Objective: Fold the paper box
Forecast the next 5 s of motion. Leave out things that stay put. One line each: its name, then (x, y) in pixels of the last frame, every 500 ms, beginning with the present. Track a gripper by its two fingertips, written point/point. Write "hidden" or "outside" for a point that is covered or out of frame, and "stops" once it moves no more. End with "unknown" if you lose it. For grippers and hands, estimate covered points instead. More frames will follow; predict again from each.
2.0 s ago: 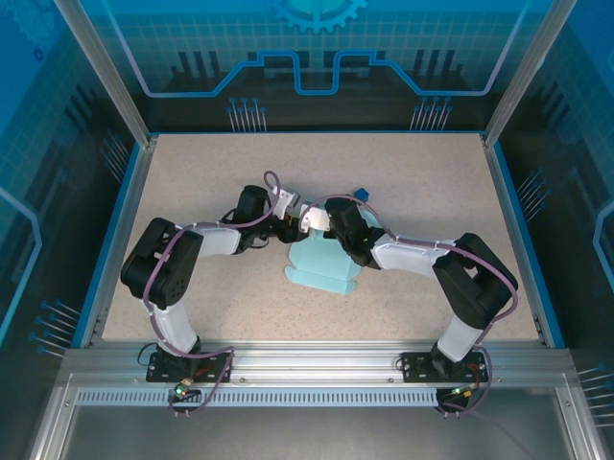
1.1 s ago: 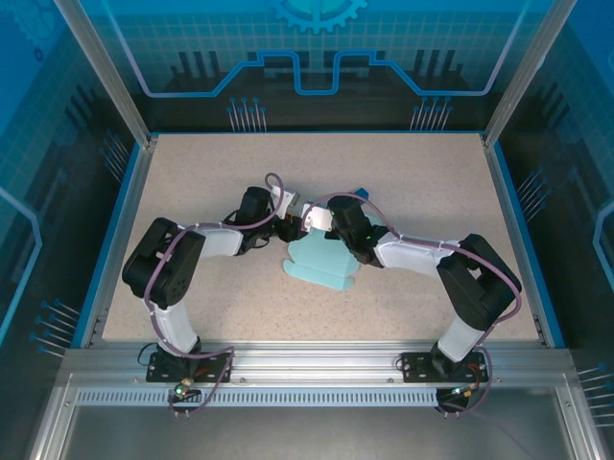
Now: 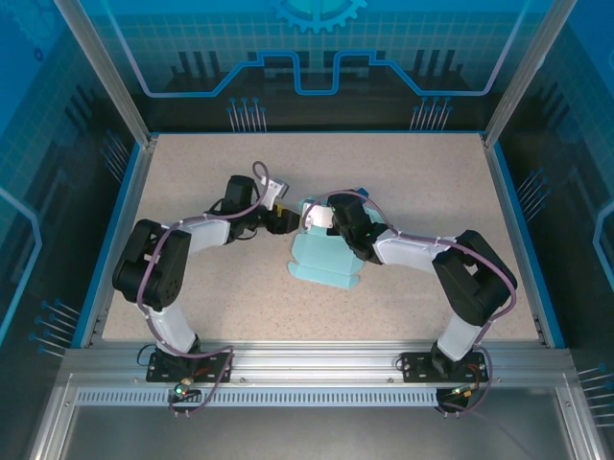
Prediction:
robot's left gripper: (289, 212)/(301, 219) (288, 213)/(297, 217) (297, 215)/(305, 219) (302, 214)/(309, 219) (304, 215)/(312, 221) (304, 213)/(316, 221) (302, 215)/(317, 224) (305, 219)/(316, 226) (308, 220)/(316, 226) stops

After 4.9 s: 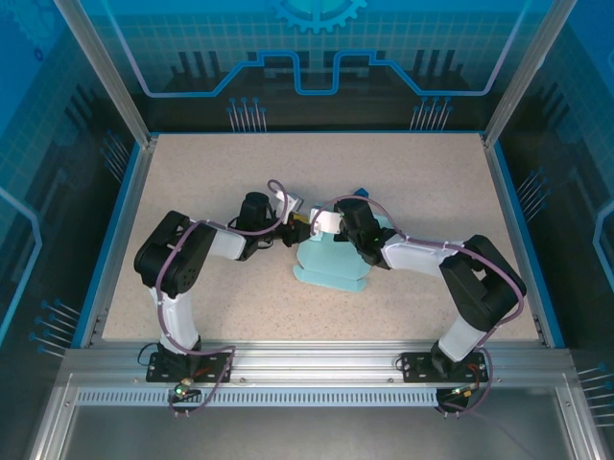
light blue paper box: (339, 244) (336, 245) (333, 246) (329, 247) (323, 245) (323, 244) (321, 245) (322, 247) (322, 248) stops
robot's left gripper: (310, 223)/(314, 227) (310, 223)/(315, 228) (307, 221)/(315, 226) (309, 220)/(311, 222) (305, 219)/(306, 220) (303, 219)/(305, 219) (301, 217)/(307, 220) (300, 218)/(302, 218) (302, 218)/(304, 219) (296, 218)/(306, 221) (294, 224)/(303, 227)
robot's right gripper: (335, 209)/(335, 209) (334, 208)/(334, 208) (330, 210)/(330, 209) (330, 212)/(330, 211) (327, 218)/(330, 208) (334, 214)/(334, 213) stops

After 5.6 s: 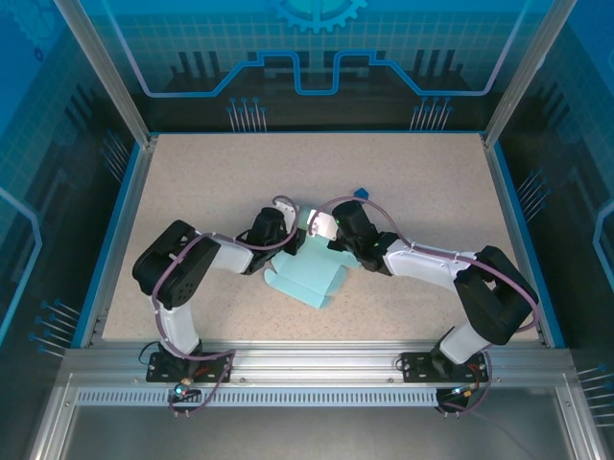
robot's left gripper: (296, 229)/(302, 232) (299, 227)/(301, 228) (296, 224)/(303, 226) (294, 215)/(305, 218) (302, 218)/(303, 219) (302, 220)/(304, 221) (308, 226)/(309, 227) (309, 227)/(311, 228) (309, 226)/(311, 228) (309, 228)/(310, 229) (293, 224)/(295, 225)
robot's right gripper: (332, 220)/(332, 220) (331, 220)/(331, 219) (333, 219)/(333, 218) (334, 219)/(334, 219) (333, 218)/(333, 218) (328, 227)/(335, 214) (328, 202)/(339, 194) (312, 212)/(322, 207) (309, 213)/(319, 208) (310, 214)/(321, 209) (338, 216)/(355, 207)

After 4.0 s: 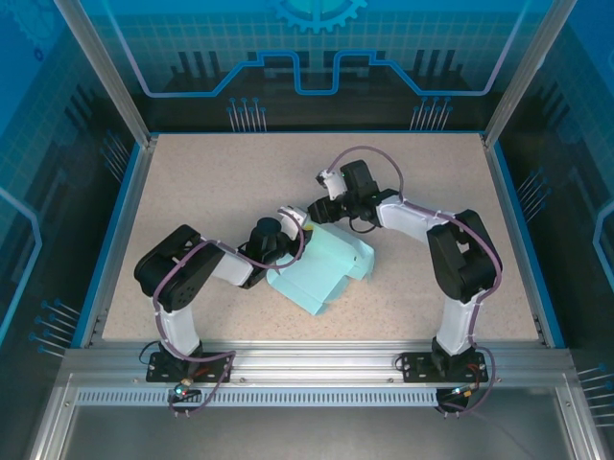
light blue paper box: (319, 261) (317, 258) (314, 256) stops
robot's left gripper: (309, 226)/(311, 228) (309, 228)/(310, 229) (293, 224)/(295, 225) (291, 227)/(293, 228) (286, 229)/(288, 229) (288, 224)/(289, 225) stops
robot's right gripper: (309, 213)/(319, 208) (311, 214)/(321, 209) (337, 217)/(354, 208) (342, 235)/(355, 227) (333, 235)/(343, 232) (349, 256)/(365, 254) (349, 246)/(363, 245) (341, 241)/(351, 241) (331, 244)/(342, 241) (357, 235)/(370, 229) (377, 245)/(386, 244)

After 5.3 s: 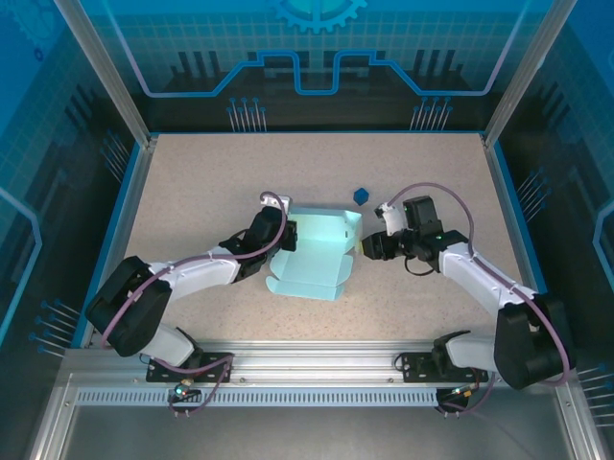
robot's left gripper: (289, 224)/(291, 224) (290, 224)/(292, 224) (290, 222)/(292, 222) (290, 223)/(292, 223) (289, 222)/(291, 223) (290, 222)/(291, 223) (289, 221)/(291, 222) (290, 222)/(292, 223) (292, 225)/(294, 225) (285, 232)/(286, 233) (286, 232)/(293, 236)
robot's right gripper: (362, 245)/(372, 242) (349, 241)/(358, 236) (343, 240)/(351, 234) (340, 232)/(350, 226) (345, 221)/(350, 219) (348, 216)/(351, 215) (346, 217)/(352, 214) (334, 217)/(352, 212) (350, 208)/(371, 203) (356, 218)/(376, 214) (355, 233)/(375, 229)

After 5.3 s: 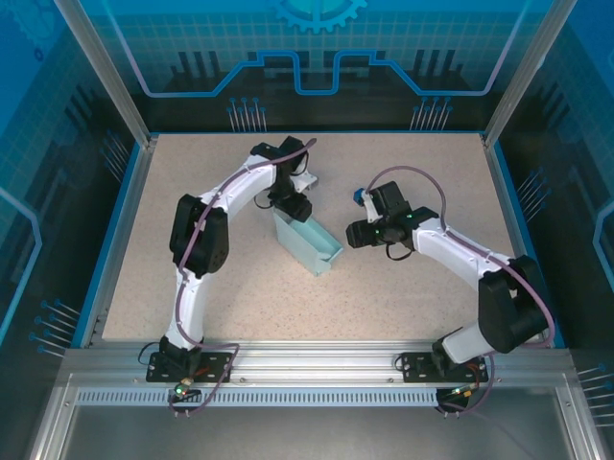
light blue paper box: (308, 241) (306, 244) (303, 247) (309, 249) (325, 244) (324, 245) (322, 246) (318, 246) stops
robot's left gripper: (289, 212)/(302, 220) (256, 171)/(277, 175) (231, 240)/(250, 234) (269, 242)/(287, 239) (296, 202)/(314, 200) (260, 236)/(279, 233) (266, 281)/(285, 279) (268, 278)/(287, 275) (268, 276)/(286, 270) (260, 250)/(280, 246) (265, 230)/(283, 232)
robot's right gripper: (352, 236)/(372, 232) (319, 237)/(335, 233) (313, 261)/(326, 259) (333, 246)/(348, 245) (357, 243)/(375, 243) (342, 232)/(358, 231) (341, 241)/(356, 240) (336, 250)/(350, 249) (336, 259)/(352, 257) (350, 240)/(368, 232) (349, 224)/(356, 218)

